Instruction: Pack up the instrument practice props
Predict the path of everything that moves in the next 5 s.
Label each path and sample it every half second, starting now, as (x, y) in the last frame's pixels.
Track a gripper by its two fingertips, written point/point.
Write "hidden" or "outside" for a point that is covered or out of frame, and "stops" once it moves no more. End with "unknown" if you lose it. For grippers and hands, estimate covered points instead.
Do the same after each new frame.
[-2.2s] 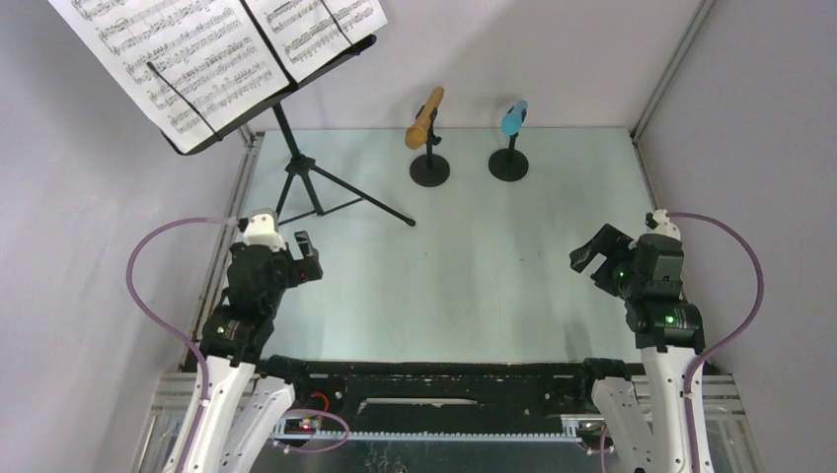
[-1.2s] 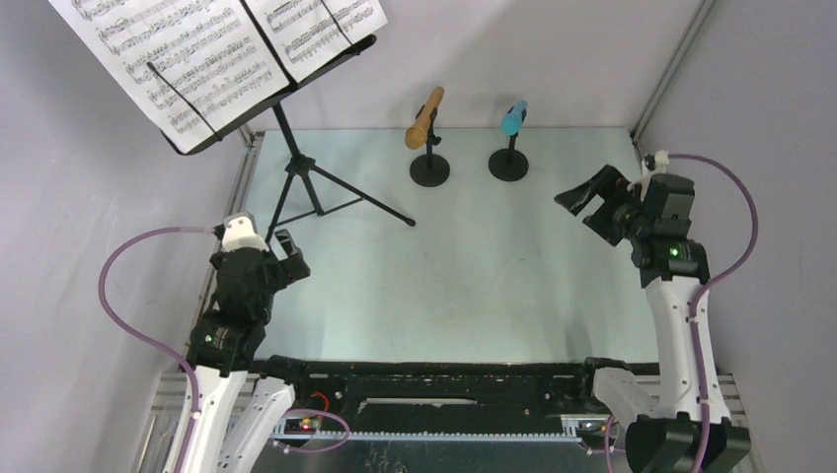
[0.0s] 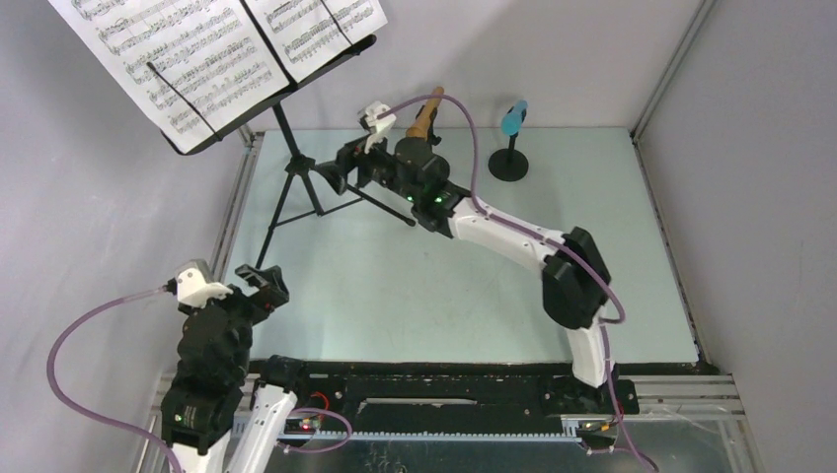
black tripod music stand: (264, 120) (264, 120) (264, 120) (265, 121) (270, 123) (293, 132) (317, 141) (339, 148) (339, 148) (352, 150) (400, 153)
densely printed sheet music page: (174, 65) (174, 65) (174, 65) (174, 66) (177, 68) (201, 78) (233, 86) (262, 93) (262, 93) (277, 96) (330, 100)
white sheet music page: (315, 34) (315, 34) (315, 34) (316, 34) (320, 36) (349, 44) (384, 51) (415, 57) (415, 57) (436, 62) (497, 71)
robot's right gripper: (318, 166)/(344, 146) (288, 161)/(309, 142) (287, 154)/(306, 140) (293, 152)/(297, 149) (298, 155)/(300, 153) (321, 167)/(322, 166) (365, 188)/(367, 187) (368, 196)/(380, 186) (348, 179)/(358, 171) (358, 182)/(363, 177) (410, 195)/(417, 191)

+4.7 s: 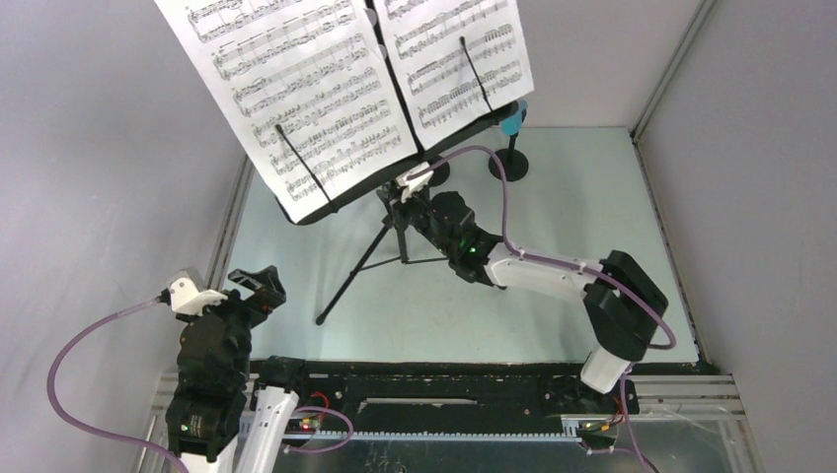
black tripod music stand: (364, 153) (434, 153) (481, 153) (483, 152) (471, 151) (459, 149) stops
densely printed sheet music page: (292, 99) (366, 101) (404, 92) (404, 88) (394, 85) (384, 82) stops
white sheet music page: (455, 65) (534, 77) (571, 76) (572, 75) (562, 74) (552, 73) stops
robot's left gripper: (237, 289)/(271, 266) (238, 286)/(272, 264) (244, 269)/(280, 249) (251, 262)/(288, 245) (260, 254)/(297, 239) (255, 245)/(294, 232) (257, 247)/(297, 234) (266, 260)/(306, 246) (267, 265)/(306, 248) (213, 237)/(258, 226) (223, 164)/(264, 163)
robot's right gripper: (382, 189)/(388, 184) (436, 196)/(443, 194) (471, 187)/(479, 187) (466, 177)/(474, 178) (455, 171)/(462, 173) (441, 189)/(465, 191) (450, 219)/(493, 214) (492, 277)/(529, 274) (514, 292)/(550, 298) (526, 287)/(557, 286) (524, 250)/(546, 236)

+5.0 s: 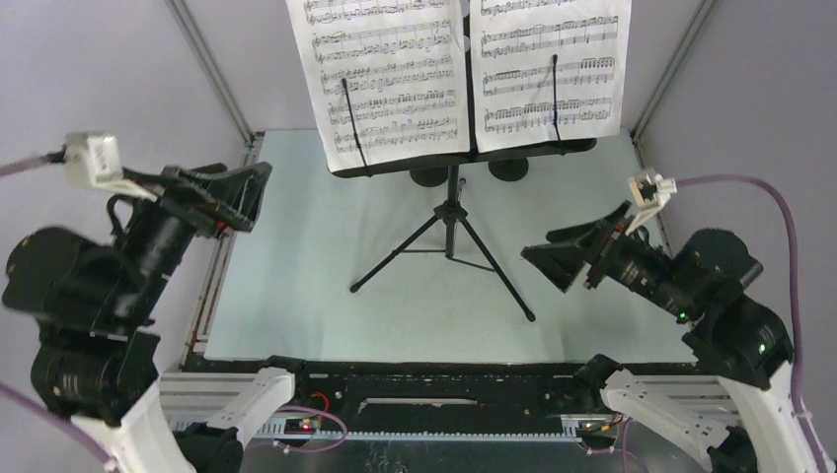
densely printed sheet music page: (382, 81) (382, 81) (382, 81) (382, 81) (382, 81) (381, 81) (381, 82) (381, 82) (382, 81) (464, 92) (599, 129)
robot's left gripper: (227, 161)/(267, 160) (262, 122)/(298, 130) (320, 117)/(355, 120) (335, 121)/(367, 124) (341, 122)/(372, 125) (345, 124)/(375, 127) (347, 123)/(376, 126) (353, 120)/(375, 123) (368, 123)/(369, 123) (361, 126)/(361, 126) (355, 127)/(360, 128)
robot's right gripper: (521, 248)/(544, 233) (470, 201)/(501, 177) (475, 126)/(506, 116) (459, 115)/(480, 109) (452, 105)/(471, 101) (445, 110)/(458, 106) (436, 96)/(446, 93) (427, 78)/(434, 75) (422, 78)/(422, 78) (468, 101)/(468, 101) (592, 181)/(592, 181)

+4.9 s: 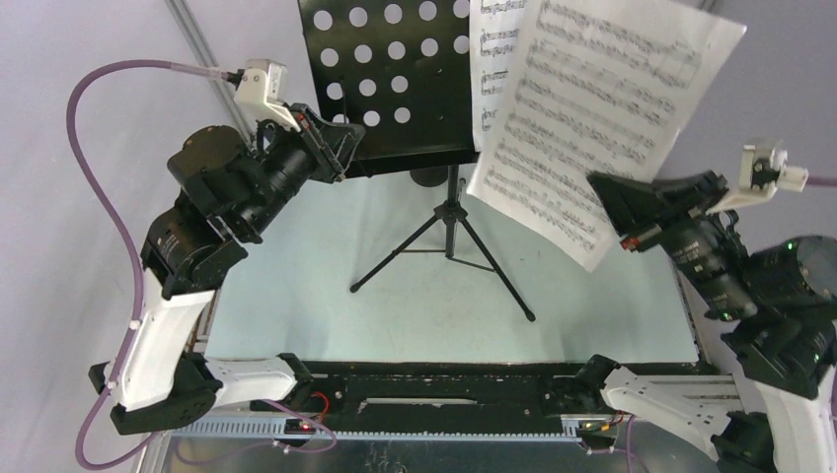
densely printed sheet music page: (598, 120) (607, 195) (619, 218) (613, 231) (603, 244) (604, 252) (608, 259) stops
robot's left gripper: (356, 126)/(360, 127) (319, 129)/(348, 132) (275, 150)/(309, 155) (281, 171)/(316, 175) (285, 175)/(320, 180) (281, 177)/(319, 181) (242, 158)/(284, 160) (318, 148)/(362, 163) (409, 130)/(456, 154) (483, 106)/(525, 122) (522, 106)/(559, 116)
robot's right gripper: (587, 170)/(587, 170) (615, 238)/(615, 238) (611, 241)/(611, 241) (608, 247)/(608, 247) (611, 258)/(612, 259) (627, 254)/(634, 287) (664, 221)/(679, 256) (617, 173)/(651, 178) (626, 120)/(648, 122) (643, 92)/(658, 98) (647, 83)/(658, 90)

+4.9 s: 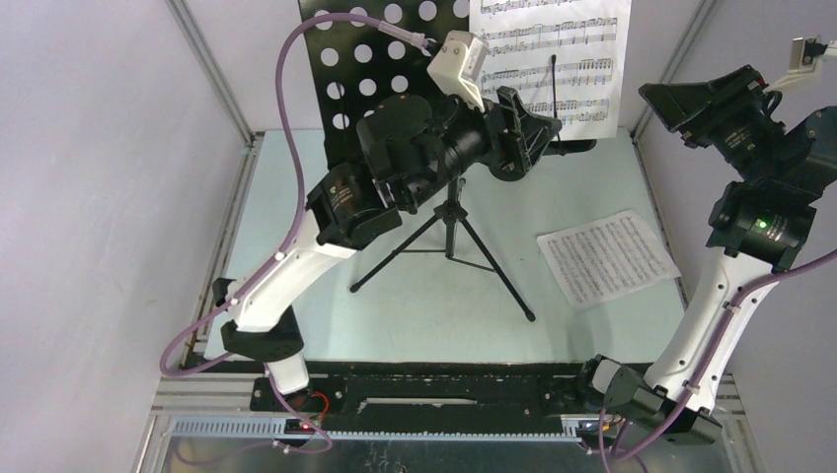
white sheet music page: (549, 73) (549, 73) (551, 73) (552, 72) (554, 72) (555, 72) (554, 72) (557, 74) (611, 84) (687, 128) (649, 215)
robot's left gripper: (520, 109)/(557, 120) (547, 109)/(583, 117) (563, 112)/(591, 116) (572, 110)/(578, 111) (572, 110)/(578, 110) (573, 110)/(578, 111) (573, 111)/(577, 111) (575, 113)/(575, 113) (564, 117)/(564, 117) (543, 123)/(551, 126) (480, 118)/(513, 134)
robot's right gripper: (648, 85)/(659, 92) (638, 82)/(649, 87) (639, 83)/(647, 87) (627, 79)/(635, 81) (608, 78)/(614, 79) (602, 85)/(610, 82) (598, 61)/(602, 60) (596, 53)/(596, 53) (644, 98)/(644, 98) (693, 178)/(693, 178) (659, 237)/(659, 237)

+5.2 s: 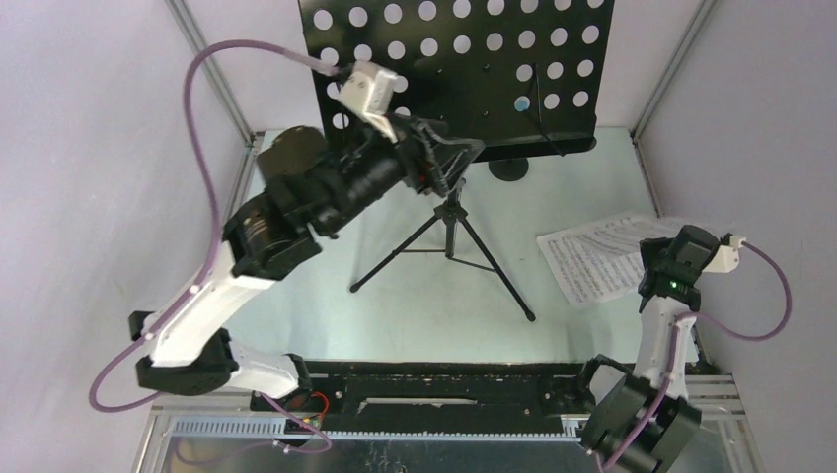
black tripod music stand: (456, 149) (456, 149) (456, 149) (456, 149) (456, 149) (456, 149) (456, 149) (456, 149) (454, 150) (429, 157) (383, 165)
white sheet music page: (633, 240) (616, 241) (613, 245) stops
robot's left gripper: (448, 125)/(481, 142) (411, 154)/(443, 171) (373, 167)/(407, 183) (309, 216)/(341, 227) (330, 259)/(367, 265) (363, 240)/(399, 245) (384, 229)/(416, 235) (398, 236)/(426, 247) (412, 244)/(419, 248) (417, 272)/(418, 273) (399, 278)/(400, 279)
robot's right gripper: (649, 242)/(649, 242) (625, 256)/(625, 256) (624, 247)/(627, 268) (638, 254)/(643, 285) (586, 216)/(606, 234) (500, 255)/(521, 251) (481, 267)/(498, 269) (468, 270)/(482, 274) (476, 265)/(488, 271) (473, 264)/(485, 269) (455, 246)/(467, 247)

